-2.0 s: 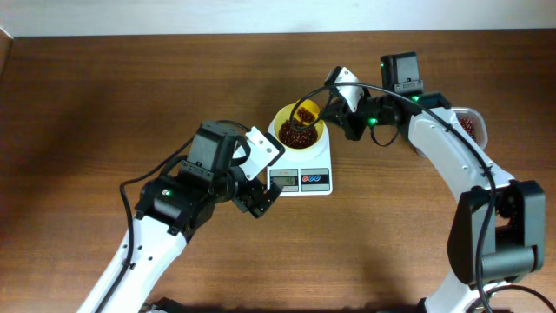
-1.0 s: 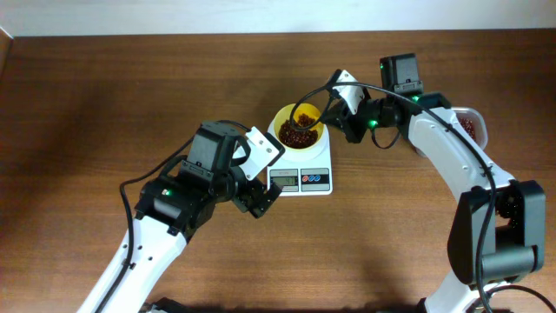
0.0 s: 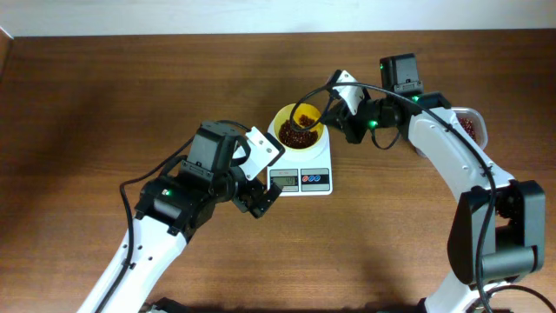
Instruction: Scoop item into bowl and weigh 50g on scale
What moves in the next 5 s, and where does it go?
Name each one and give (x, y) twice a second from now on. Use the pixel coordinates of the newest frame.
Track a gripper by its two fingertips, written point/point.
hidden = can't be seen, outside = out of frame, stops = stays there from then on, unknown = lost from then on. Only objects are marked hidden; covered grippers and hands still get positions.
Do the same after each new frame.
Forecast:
yellow measuring scoop: (315, 116) (315, 116) (315, 117) (313, 119) (310, 119) (330, 100) (414, 80) (453, 120) (490, 106) (472, 125) (466, 132)
robot's right gripper: (322, 119)/(322, 119) (322, 120)/(322, 120) (322, 122)/(322, 122) (322, 121)/(322, 121) (317, 122)/(317, 122) (328, 96)/(328, 97) (425, 83)/(425, 83) (461, 122)/(461, 122) (494, 109)/(495, 109) (472, 126)/(472, 126) (465, 123)/(466, 123)

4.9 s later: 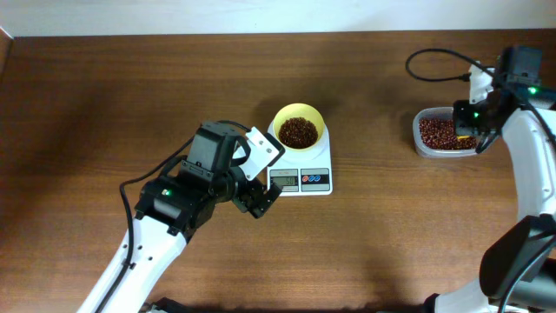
yellow measuring scoop: (467, 130) (463, 135) (459, 138) (454, 141) (453, 142) stops
robot's right gripper: (464, 122)/(465, 122) (465, 123)/(465, 123) (460, 112)/(462, 116) (451, 94)/(466, 135) (445, 123)/(468, 160) (459, 103)/(498, 129) (443, 96)/(476, 124) (435, 109)/(468, 137) (434, 114)/(467, 143) (443, 115)/(488, 129) (457, 123)/(505, 133)

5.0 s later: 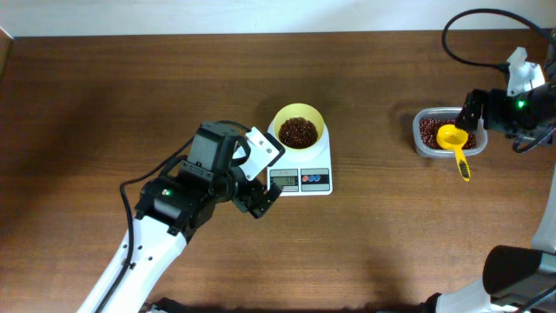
robot's left gripper: (249, 155)/(280, 189) (249, 155)/(280, 189) (249, 155)/(280, 189) (249, 155)/(280, 189) (249, 155)/(280, 189) (249, 156)/(280, 189) (249, 167)/(290, 181) (261, 185)/(304, 186) (260, 184)/(303, 184) (260, 184)/(303, 184) (239, 174)/(283, 179)

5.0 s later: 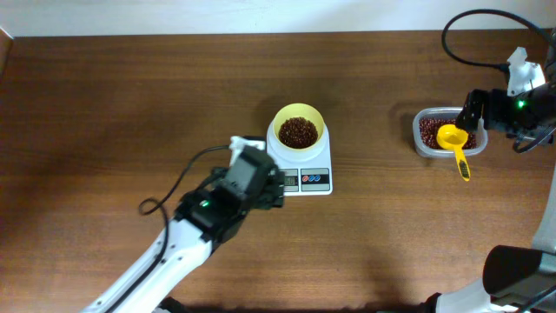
robot's left gripper: (239, 174)/(283, 179) (184, 172)/(226, 179) (164, 182)/(208, 188) (164, 187)/(209, 194) (163, 186)/(209, 195) (154, 189)/(201, 191) stops
robot's right gripper: (457, 123)/(506, 133) (458, 122)/(506, 132) (458, 122)/(506, 131) (458, 122)/(506, 131) (458, 122)/(506, 131) (458, 122)/(506, 131) (458, 122)/(506, 131) (458, 122)/(506, 131) (452, 94)/(503, 98) (449, 93)/(506, 89) (423, 158)/(476, 153)

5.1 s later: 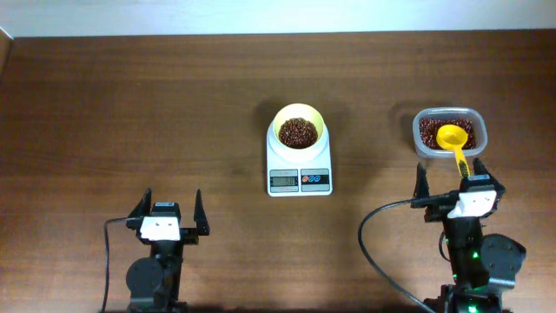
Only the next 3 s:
robot's right gripper: (421, 164)/(474, 160) (414, 180)/(464, 176) (412, 189)/(461, 187) stops

